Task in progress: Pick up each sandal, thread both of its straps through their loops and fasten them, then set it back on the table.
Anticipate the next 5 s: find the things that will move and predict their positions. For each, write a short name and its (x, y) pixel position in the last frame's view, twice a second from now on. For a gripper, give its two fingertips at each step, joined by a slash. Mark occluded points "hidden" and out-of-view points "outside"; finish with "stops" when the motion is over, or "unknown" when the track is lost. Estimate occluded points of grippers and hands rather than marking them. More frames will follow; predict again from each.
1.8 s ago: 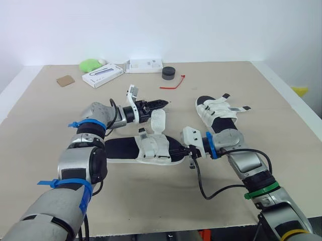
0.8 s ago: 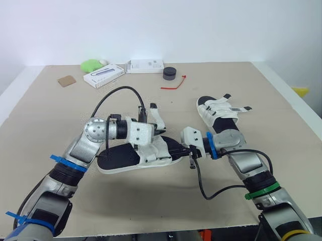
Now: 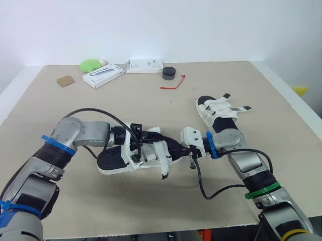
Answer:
white and black sandal: (143, 154) (143, 154) (143, 156) (142, 155) (141, 154) (143, 152) (144, 150) (145, 149) stops
left gripper: (165, 138)/(164, 140) (171, 134)/(163, 144) (163, 139)/(153, 166) (157, 158)/(154, 183) (151, 176)/(155, 199) (156, 174)/(161, 196) (161, 172)/(166, 193) (162, 166)/(166, 181) (161, 159)/(163, 163) (165, 137)/(166, 138) (166, 139)/(167, 140)

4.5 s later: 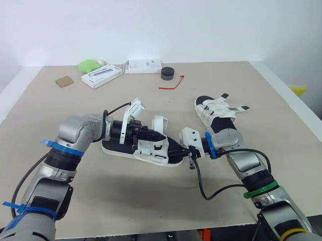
left gripper: (165, 137)/(166, 138) (166, 139)/(167, 140) (167, 142)/(168, 142) (167, 143)/(168, 144) (168, 144)/(169, 145) (167, 146)/(168, 147) (167, 150)/(168, 151) (168, 156)/(169, 158) (169, 156)/(170, 159) (169, 152)/(170, 154) (169, 147)/(169, 148)

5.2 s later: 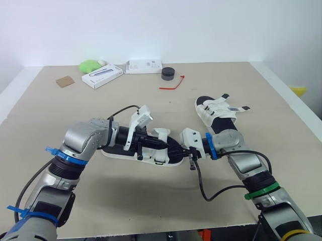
left gripper: (169, 145)/(169, 146) (171, 143)/(170, 145) (170, 148)/(170, 149) (168, 155)/(168, 158) (161, 156)/(161, 169) (149, 168)/(146, 192) (156, 166)/(160, 187) (153, 158)/(160, 177) (152, 168)/(157, 180) (151, 178)/(153, 184) (149, 181)/(149, 189)

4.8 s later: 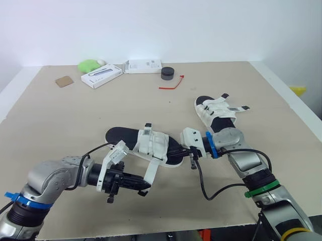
left gripper: (150, 184)/(151, 186) (147, 175)/(146, 193) (148, 170)/(145, 195) (157, 172)/(152, 187) (161, 177)/(158, 179) (162, 154)/(161, 155) (163, 131)/(164, 132) (161, 133)/(162, 134) (154, 129)/(159, 136) (160, 114)/(165, 132) (165, 123)/(166, 129)

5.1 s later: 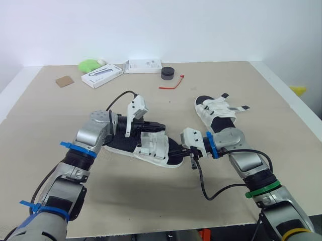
white and black sandal: (145, 147) (144, 147) (144, 147) (144, 147) (145, 147) (144, 147) (143, 147) (137, 142) (106, 116) (101, 116) (95, 116)
left gripper: (166, 126)/(166, 129) (158, 115)/(158, 117) (149, 116)/(151, 121) (137, 138)/(142, 153) (134, 146)/(141, 165) (142, 150)/(146, 159) (149, 153)/(150, 154) (148, 147)/(148, 149) (112, 104)/(114, 105) (106, 106)/(119, 109) (99, 108)/(123, 112)
right gripper: (168, 155)/(170, 157) (167, 155)/(169, 157) (167, 155)/(169, 157) (167, 155)/(169, 157) (167, 155)/(169, 157) (168, 156)/(169, 154) (169, 161)/(168, 146) (166, 152)/(165, 127) (157, 142)/(160, 118) (160, 137)/(163, 114) (162, 132)/(166, 110)

